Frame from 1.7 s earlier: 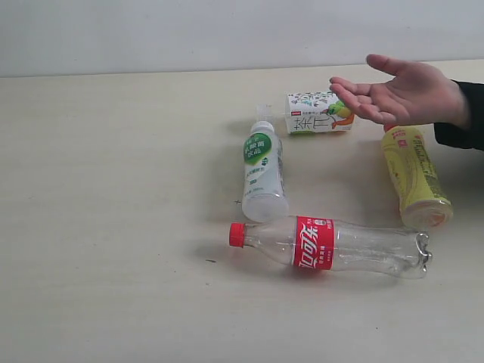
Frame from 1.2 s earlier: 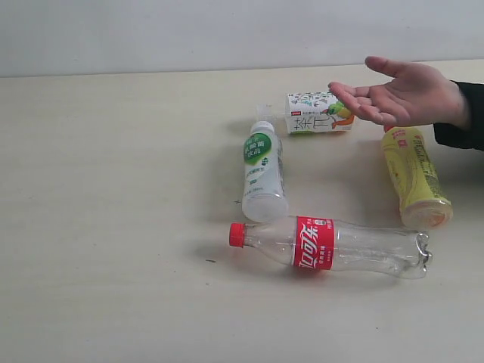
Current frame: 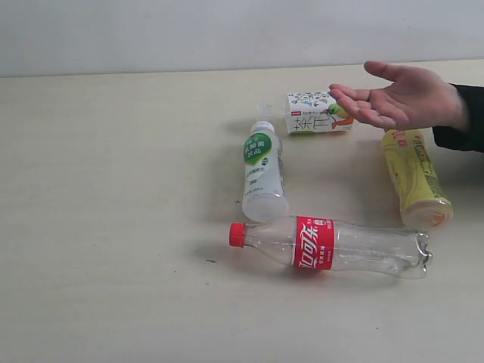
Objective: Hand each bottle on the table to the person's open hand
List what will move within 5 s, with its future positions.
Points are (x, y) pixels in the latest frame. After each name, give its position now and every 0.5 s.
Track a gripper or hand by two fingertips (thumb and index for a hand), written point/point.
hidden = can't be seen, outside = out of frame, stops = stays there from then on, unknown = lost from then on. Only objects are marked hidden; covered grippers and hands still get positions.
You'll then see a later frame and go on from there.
clear cola bottle with red label: (333, 246) (333, 246) (333, 246) (333, 246) (333, 247) (333, 248) (333, 249) (336, 237) (341, 211) (359, 129) (380, 101)
person's hand: (365, 66)/(330, 86) (365, 65)/(329, 86) (365, 65)/(329, 86) (365, 66)/(329, 86) (364, 66)/(329, 87) (363, 67)/(328, 88) (363, 67)/(327, 89) (363, 68)/(327, 90) (363, 69)/(327, 91) (364, 73)/(327, 93) (365, 75)/(328, 96)
robot's left gripper: outside (106, 232)/(106, 232) (257, 220)/(261, 248) (331, 200)/(345, 268) (340, 217)/(348, 281) (337, 230)/(344, 292) (339, 234)/(346, 295) (330, 248)/(334, 291) (335, 208)/(355, 254) (357, 102)/(411, 118) (364, 97)/(413, 85)

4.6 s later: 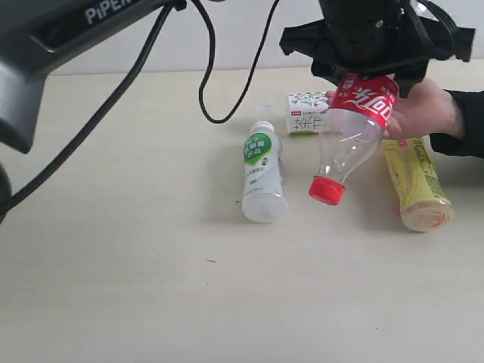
clear cola bottle with red label: (365, 106) (386, 99) (387, 97) (377, 97) (380, 94) (380, 98) (381, 99) (382, 101) (396, 103) (460, 102) hidden
person's hand: (365, 73)/(327, 94) (366, 76)/(328, 96) (367, 77)/(329, 100) (368, 79)/(330, 103) (367, 79)/(328, 107) (367, 79)/(322, 112) (366, 79)/(330, 95) (365, 78)/(323, 97) (371, 77)/(339, 97) (432, 75)/(421, 99) outside
robot's left gripper: (354, 90)/(409, 96) (380, 101)/(427, 86) (359, 93)/(399, 69) (362, 110)/(396, 82) (371, 105)/(403, 75) (362, 114)/(411, 73) (340, 110)/(398, 80) (324, 87)/(392, 69) (304, 52)/(377, 51) (298, 79)/(365, 106) (267, 81)/(315, 115)

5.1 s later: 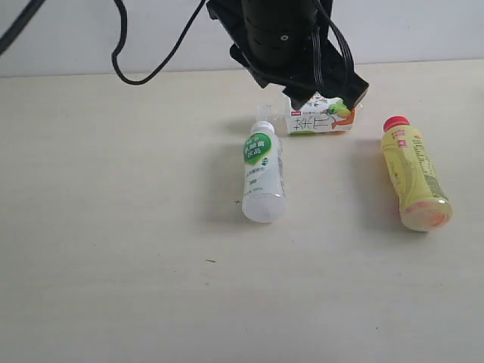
white bottle with green label: (264, 173) (264, 173) (264, 173) (264, 173) (264, 173) (255, 166) (261, 141) (314, 109) (369, 86) (365, 89) (374, 97)
person's hand: outside outside (362, 73)/(334, 85) (359, 75)/(329, 88) (357, 78)/(325, 91) (357, 78)/(325, 92) (357, 78)/(325, 92) (358, 78)/(325, 92) (358, 79)/(326, 93) (359, 80)/(325, 98) (361, 84)/(326, 104)
robot's left gripper: (269, 83)/(303, 107) (279, 58)/(280, 59) (249, 76)/(254, 77) (226, 131)/(297, 146) (233, 161)/(298, 175) (235, 178)/(272, 187) (231, 148)/(272, 155) (314, 110)/(366, 111) (363, 81)/(418, 74) (350, 101)/(395, 88) (357, 110)/(401, 96)

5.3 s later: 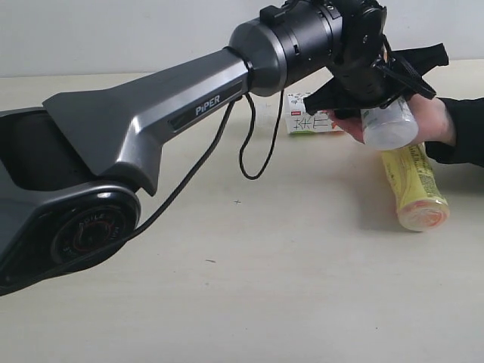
person's hand: (361, 86)/(326, 107) (361, 88)/(325, 110) (361, 88)/(324, 112) outside outside outside outside (352, 46)/(329, 57) (355, 62)/(325, 72) (357, 64)/(325, 73) (359, 57)/(328, 64)
robot's left gripper: (361, 113)/(405, 97) (353, 116)/(415, 95) (347, 116)/(411, 98) (338, 89)/(409, 79) (409, 25)/(422, 26) outside outside outside stops
robot's right gripper: outside outside outside outside outside outside outside outside outside outside (469, 45)/(469, 45)

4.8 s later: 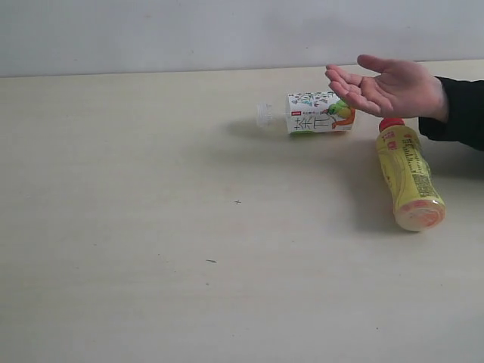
yellow bottle with red cap: (408, 175) (408, 175) (408, 175) (408, 175) (414, 180) (437, 181) (418, 91) (390, 76) (376, 94) stops
person's hand: (358, 59)/(327, 67) (359, 57)/(328, 64) (358, 57)/(327, 64) (356, 60)/(324, 69) (353, 64)/(321, 73) (352, 65)/(320, 75) (353, 68)/(320, 79) (356, 69)/(326, 79) stops
robot's right gripper: outside (452, 139)/(453, 139) (394, 180)/(462, 174) (376, 176)/(436, 169) (390, 188)/(434, 184) (401, 209)/(450, 204) (386, 104)/(436, 99) (353, 104)/(393, 101) (353, 106)/(393, 102) (349, 107)/(396, 103) (348, 101)/(400, 96)

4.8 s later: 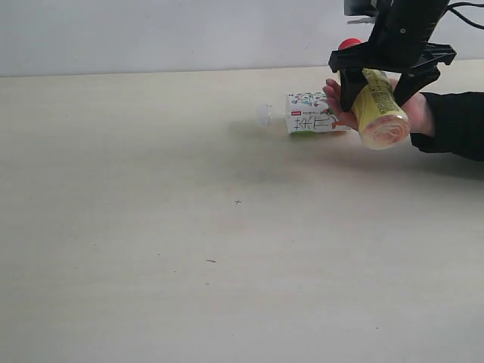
person's hand: (357, 73)/(327, 80) outside outside outside outside (356, 116)/(324, 123) (359, 114)/(328, 121) (359, 118)/(328, 126) (357, 122)/(326, 132) stops
robot's right gripper: (347, 107)/(398, 103) (354, 65)/(410, 60) outside outside outside outside (328, 54)/(328, 3) (324, 103)/(319, 50) (322, 122)/(318, 72) (322, 132)/(319, 84) (319, 130)/(320, 92)

